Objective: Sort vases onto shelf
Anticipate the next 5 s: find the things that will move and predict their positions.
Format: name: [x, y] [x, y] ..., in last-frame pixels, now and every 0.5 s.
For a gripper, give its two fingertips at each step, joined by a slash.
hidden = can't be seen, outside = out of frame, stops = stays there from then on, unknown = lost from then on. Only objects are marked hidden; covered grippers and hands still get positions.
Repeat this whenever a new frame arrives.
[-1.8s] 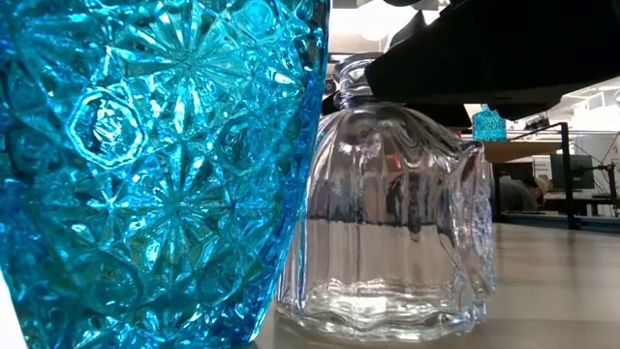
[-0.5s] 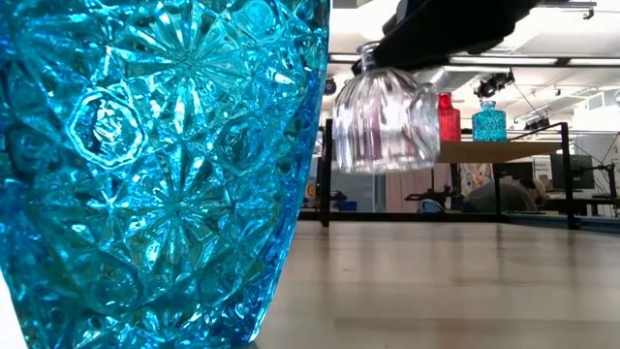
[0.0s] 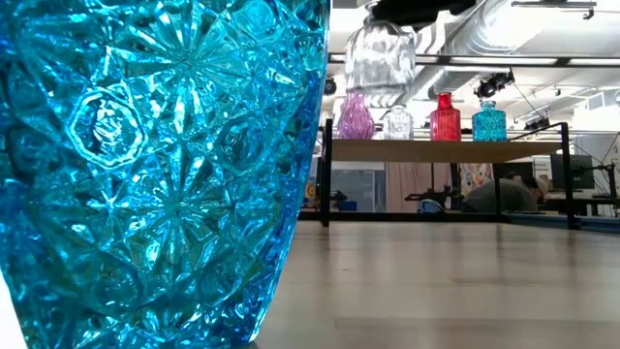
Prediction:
clear ribbed glass vase: [380, 55] [389, 43] [400, 67] [413, 75] [424, 85] [413, 105] [407, 121] [404, 124] stops
robot's right gripper: [371, 19]/[367, 24] [385, 15]/[385, 19] [394, 45]/[396, 47] [403, 58]/[405, 60] [427, 65]/[429, 68] [408, 92]/[411, 94] [397, 104]/[401, 105] [398, 106]/[401, 107] [397, 105]/[402, 107] [390, 111]/[396, 112] [394, 112]/[400, 113]

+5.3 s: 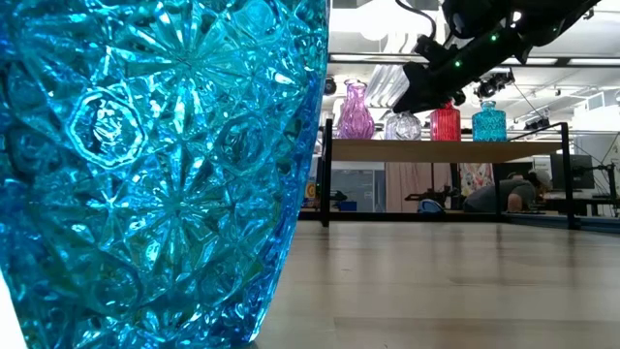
robot's right gripper: [394, 112]/[401, 113] [394, 112]/[402, 114] [397, 111]/[405, 112] [395, 103]/[404, 105] [403, 81]/[411, 87] [407, 98]/[415, 105] [406, 111]/[415, 117] [404, 108]/[413, 114] [418, 83]/[425, 92] [448, 55]/[453, 69] [504, 19]/[509, 41]

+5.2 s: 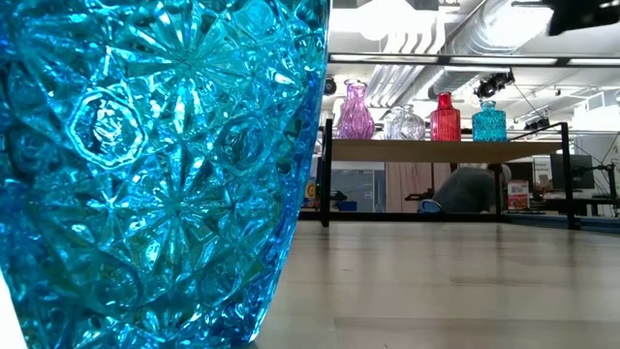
robot's left gripper: [182, 16]/[180, 10] [182, 16]/[180, 10] [182, 16]/[180, 10] [182, 16]/[180, 10] [183, 19]/[181, 13] [186, 27]/[184, 22] stops
robot's right gripper: [544, 8]/[550, 33] outside outside outside outside outside outside outside outside outside outside

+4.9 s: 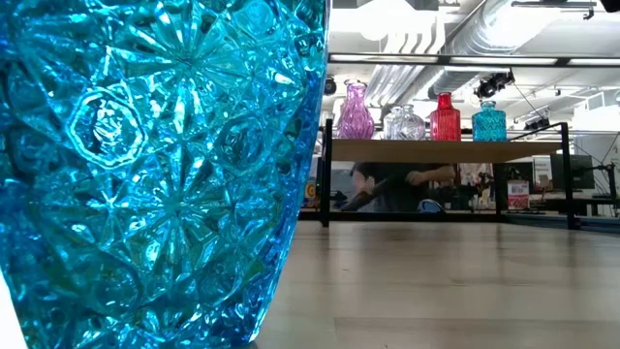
red pear-shaped glass vase: hidden hidden hidden hidden hidden hidden hidden hidden hidden [580, 89] [510, 83]
robot's right gripper: outside outside outside outside outside outside outside outside outside [588, 52]/[588, 52] [521, 56]/[521, 56]

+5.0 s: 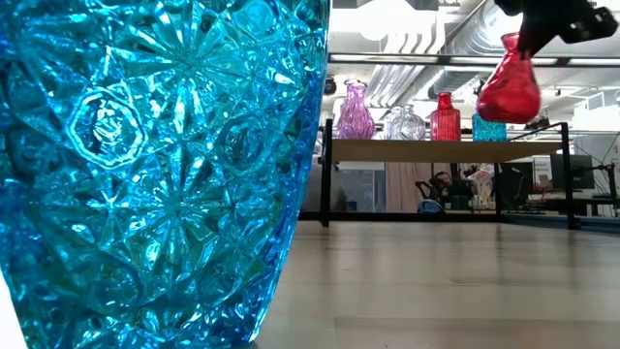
red pear-shaped glass vase: [510, 83] [473, 80] [466, 89] [463, 105] [460, 117] [454, 118] [452, 117] [454, 119] stops
robot's right gripper: [521, 56]/[521, 56] [484, 58]/[484, 58] [471, 67]/[471, 67] [469, 83]/[469, 83] [463, 99]/[463, 99] [461, 100]/[461, 100] [457, 98]/[457, 98] [460, 100]/[460, 100] stops

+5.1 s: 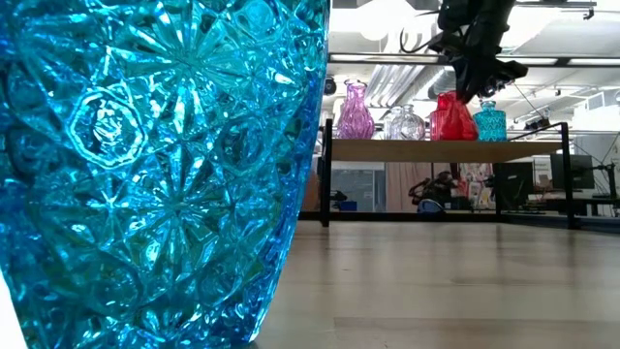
robot's right gripper: [459, 101]/[463, 103] [456, 102]/[461, 104] [454, 102]/[459, 103] [460, 101]/[465, 103] [457, 101]/[462, 103] [458, 94]/[463, 96] [457, 73]/[462, 76] [443, 42]/[447, 46] [413, 29]/[415, 35] [362, 51]/[364, 58] [321, 40]/[322, 51]

